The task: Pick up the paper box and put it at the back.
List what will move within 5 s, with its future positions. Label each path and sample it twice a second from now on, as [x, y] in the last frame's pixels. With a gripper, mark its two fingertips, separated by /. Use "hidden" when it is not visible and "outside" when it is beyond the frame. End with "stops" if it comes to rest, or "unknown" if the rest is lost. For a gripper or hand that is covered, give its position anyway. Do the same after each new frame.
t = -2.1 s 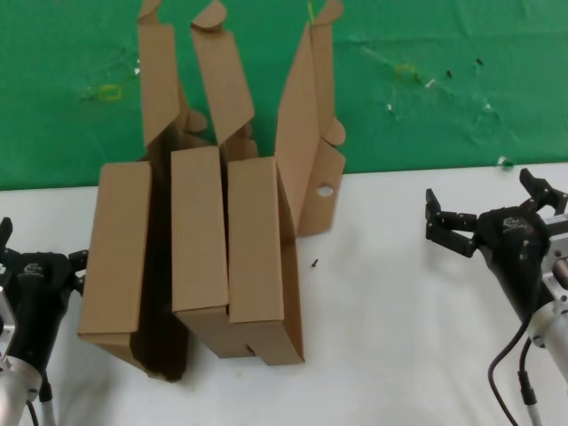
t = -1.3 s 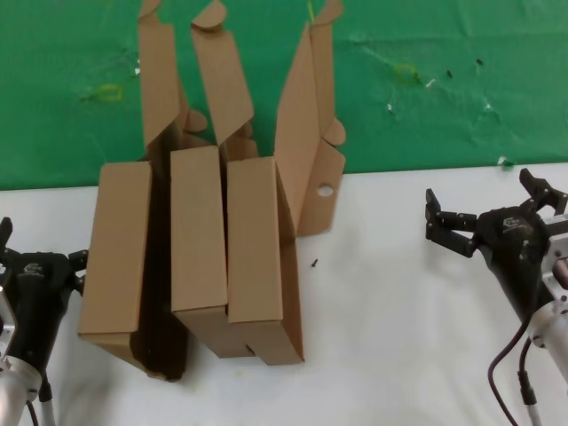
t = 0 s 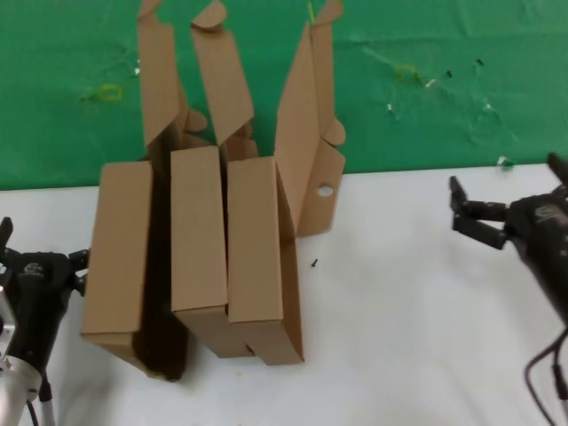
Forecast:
brown cardboard box with open lid: [280, 201] [280, 201] [280, 201] [280, 201] [280, 201] [281, 202] [294, 197] [364, 142] [452, 87] [486, 54] [449, 66]
robot's right gripper: [444, 187]/[537, 160] [395, 282]/[457, 215] [311, 391]/[340, 292] [278, 419]/[297, 318] [275, 409]/[291, 324] [266, 391]/[273, 352] [277, 375]/[280, 359] [366, 298]/[367, 290] [476, 223]/[477, 217] [520, 167]/[520, 161] [459, 166]/[458, 160]

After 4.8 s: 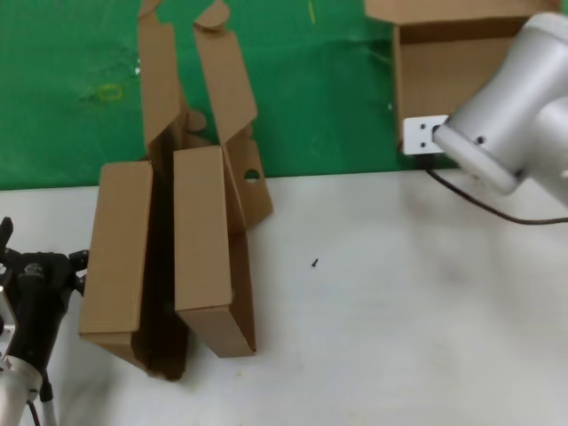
brown cardboard box with open lid: [469, 59] [429, 74] [426, 80] stops
brown cardboard box with open lid: [144, 217] [144, 217] [144, 217] [144, 217] [144, 217] [141, 217] [141, 216] [146, 216] [162, 214] [171, 212] [165, 211]
robot's left gripper: [11, 220]/[111, 221] [11, 220]/[111, 221] [11, 220]/[111, 221] [11, 220]/[111, 221] [11, 220]/[111, 221] [5, 218]/[107, 218] outside/[60, 219] outside/[99, 274] [41, 260]/[140, 273] [47, 264]/[145, 275] [37, 268]/[134, 273]
robot's right gripper: [487, 161]/[487, 155] [440, 176]/[440, 171] [441, 172]/[441, 165] [444, 147]/[445, 124] [426, 75]/[461, 24] [496, 45]/outside [499, 59]/outside [508, 58]/outside [515, 65]/outside [511, 63]/outside [508, 67]/outside

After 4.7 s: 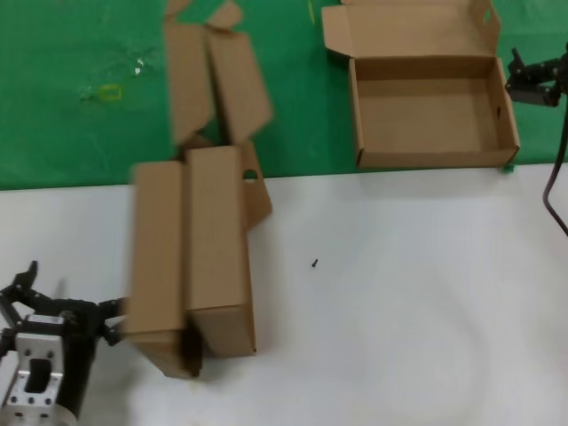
brown cardboard box with open lid: [229, 194] [221, 195] [217, 195] [222, 195] [228, 194] [229, 194] [230, 193] [228, 193] [225, 193] stops
brown cardboard box with open lid: [172, 211] [159, 211] [150, 212] [157, 211] [172, 209] [174, 209] [175, 209] [173, 209] [169, 209] [163, 209] [158, 209]
robot's left gripper: [39, 264]/[137, 272] [47, 264]/[144, 269] [36, 257]/[134, 263] [26, 230]/[131, 239] [19, 212]/[130, 222] [2, 190]/[119, 193] [11, 193]/[126, 195] [17, 198]/[128, 200] [21, 203]/[127, 205] [20, 209]/[124, 210] [16, 215]/[118, 215]
robot's right gripper: [509, 61]/outside [507, 66]/outside [506, 66]/outside [503, 70]/outside [492, 75]/outside [482, 84]/outside [469, 85]/[566, 28] [444, 97]/[540, 43] [429, 114]/[524, 67] [424, 138]/[520, 101] [429, 171]/[522, 145]

